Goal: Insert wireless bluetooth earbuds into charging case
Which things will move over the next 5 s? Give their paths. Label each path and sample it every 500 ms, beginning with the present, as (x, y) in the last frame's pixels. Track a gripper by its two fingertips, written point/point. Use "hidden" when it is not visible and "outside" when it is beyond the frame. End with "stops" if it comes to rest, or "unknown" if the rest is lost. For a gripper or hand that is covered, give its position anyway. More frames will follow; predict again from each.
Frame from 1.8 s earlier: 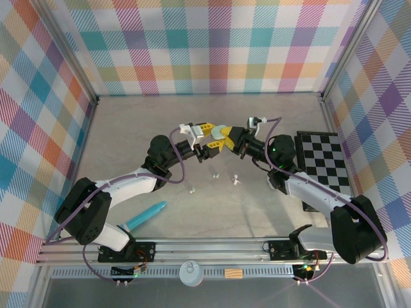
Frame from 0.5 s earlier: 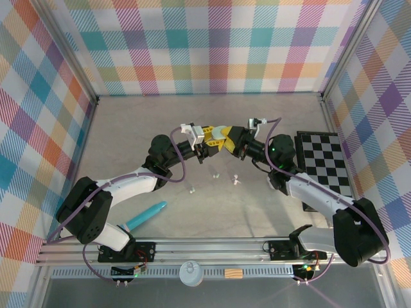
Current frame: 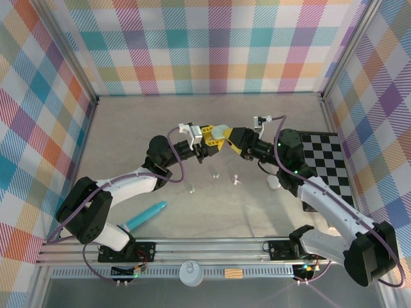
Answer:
mint green charging case: (220, 132) (218, 138) (216, 141) (215, 142) (214, 143) (211, 142) (204, 139) (197, 135) (194, 134) stops
robot's left gripper: (220, 132)/(224, 139) (218, 137)/(220, 145) (217, 142)/(219, 150) (216, 143)/(218, 151) (215, 143)/(217, 150) (216, 145)/(217, 153) (214, 144)/(216, 151) (199, 139)/(202, 145) (195, 137)/(197, 144) stops
robot's right gripper: (226, 130)/(230, 136) (225, 141)/(236, 129) (222, 149)/(232, 129) (222, 144)/(233, 125) (220, 137)/(233, 120) (219, 130)/(232, 113) (220, 129)/(233, 112) (241, 138)/(256, 138) (223, 164)/(231, 169) (214, 166)/(222, 172) (211, 166)/(218, 171)

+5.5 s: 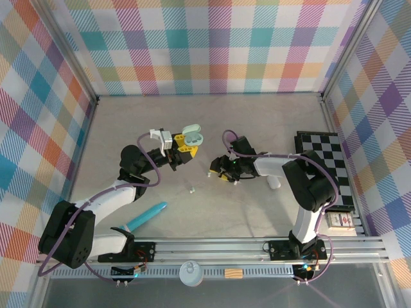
mint green charging case: (193, 135) (187, 132) (182, 129) (180, 127) (180, 127) (179, 127) (179, 128) (178, 128) (177, 128) (176, 127) (173, 127)
mint green earbud: (209, 174) (208, 174) (207, 174) (207, 174) (209, 175) (215, 178) (221, 181) (225, 182) (228, 183) stops
robot's left gripper: (194, 138)/(197, 146) (193, 138)/(196, 145) (183, 132)/(187, 138) (181, 130)/(185, 137) (181, 130)/(185, 137) (181, 130)/(184, 136) (180, 131)/(184, 137) (180, 131)/(183, 138) (179, 131)/(183, 138) (176, 130)/(180, 137) (173, 129)/(177, 135)
robot's right gripper: (212, 168)/(220, 173) (207, 166)/(215, 170) (207, 166)/(214, 169) (207, 167)/(212, 169) (206, 169)/(210, 170) (206, 169)/(209, 170) (214, 170)/(217, 170) (229, 178)/(232, 178) stops

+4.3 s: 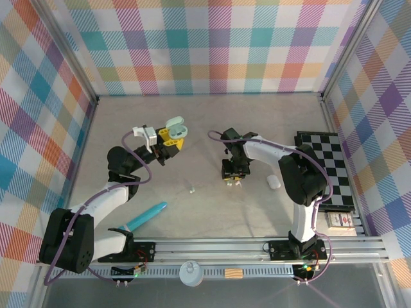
mint green charging case: (177, 128) (174, 127) (172, 126) (171, 126) (171, 126) (171, 126) (170, 126) (170, 126) (175, 130) (183, 135) (185, 137)
mint green earbud: (229, 184) (230, 184) (230, 184) (230, 184) (229, 185) (229, 185) (223, 160) (218, 153) (212, 141) (200, 141) (195, 140)
robot's left gripper: (178, 131)/(182, 138) (173, 129)/(177, 135) (172, 129)/(176, 136) (172, 129)/(176, 136) (172, 129)/(176, 136) (172, 129)/(176, 136) (172, 129)/(176, 136) (171, 129)/(175, 136) (178, 133)/(181, 140) (187, 140)/(190, 148) (188, 141)/(191, 148)
robot's right gripper: (228, 177)/(235, 176) (226, 178)/(231, 177) (226, 178)/(230, 177) (226, 178)/(231, 178) (226, 180)/(231, 179) (227, 181)/(231, 180) (223, 154)/(225, 155) (218, 146)/(218, 147) (212, 134)/(212, 135) (198, 132)/(199, 132) (192, 133)/(193, 133)

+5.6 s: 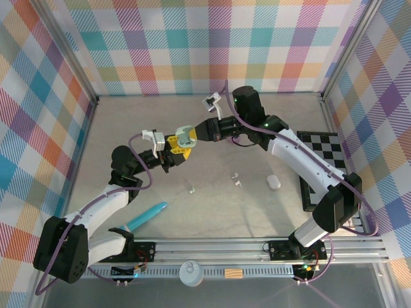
mint green earbud: (192, 140) (202, 156) (226, 195) (278, 204) (287, 202) (284, 202) (284, 202) (284, 202) (279, 201) (268, 189) (241, 159)
robot's right gripper: (190, 132)/(192, 132) (190, 132)/(193, 132) (192, 131)/(195, 130) (205, 131)/(212, 128) (257, 139)/(270, 141) (276, 175)/(290, 177) (281, 197)/(292, 197) (280, 198)/(288, 198) (281, 198)/(284, 198) (268, 185)/(271, 185) (241, 149)/(244, 149)

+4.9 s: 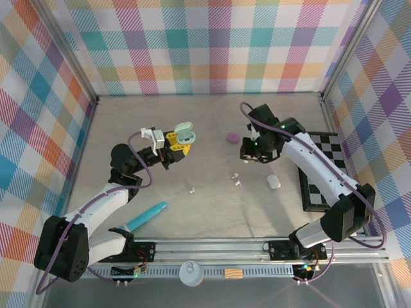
mint green earbud: (245, 160) (224, 151) (208, 143) (197, 137) (196, 137) (195, 136) (194, 135) (192, 132) stops
robot's left gripper: (186, 136)/(189, 144) (189, 138)/(192, 145) (193, 140)/(195, 148) (194, 140)/(197, 147) (194, 139)/(197, 146) (194, 139)/(197, 147) (191, 136)/(194, 143) (187, 133)/(190, 141) stops
robot's right gripper: (246, 155)/(250, 155) (224, 144)/(228, 144) (205, 130)/(208, 130) (198, 131)/(201, 130) (200, 132)/(203, 132) (196, 132)/(204, 131) (221, 135)/(233, 133) (217, 162)/(226, 165) (193, 182)/(199, 184) (192, 183)/(197, 185) (190, 185)/(196, 186)

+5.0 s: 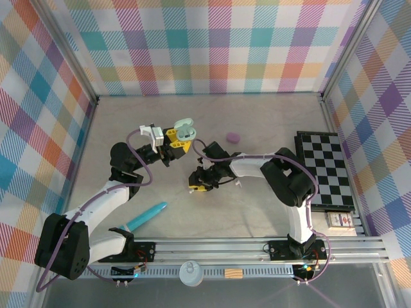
mint green earbud: (191, 191) (190, 191) (189, 191) (188, 191) (188, 191) (197, 172) (209, 149) (207, 137) hidden hidden hidden
robot's right gripper: (190, 185)/(195, 186) (189, 184)/(194, 186) (186, 185)/(191, 186) (186, 187)/(191, 188) (188, 188)/(191, 188) (205, 174)/(208, 174) (222, 142)/(226, 142) (200, 125)/(204, 125) (192, 126)/(196, 125) (190, 129)/(194, 128) (187, 130)/(195, 129)

